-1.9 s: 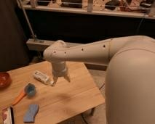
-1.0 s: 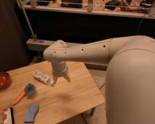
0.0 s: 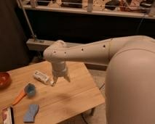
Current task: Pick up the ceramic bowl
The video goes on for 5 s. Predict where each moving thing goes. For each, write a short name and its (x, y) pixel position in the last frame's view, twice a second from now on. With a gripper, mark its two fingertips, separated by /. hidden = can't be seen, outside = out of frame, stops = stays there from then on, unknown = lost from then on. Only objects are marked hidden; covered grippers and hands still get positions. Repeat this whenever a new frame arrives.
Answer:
robot's right gripper: (54, 81)/(69, 80) (54, 81)/(69, 80) (54, 81)/(69, 80) (54, 81)/(69, 80) (54, 81)/(69, 80) (53, 81)/(68, 79) (40, 80)/(55, 76) (21, 79)/(38, 74) (4, 76)/(23, 71) outside/(17, 70) outside/(15, 71)

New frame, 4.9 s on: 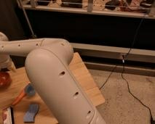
robot's right gripper: outside/(15, 70) outside/(14, 72) outside/(13, 74) outside/(12, 74) outside/(11, 74) outside/(12, 74) outside/(13, 75) outside/(14, 76) outside/(14, 78) (5, 83)/(9, 83) (7, 78)/(9, 78)

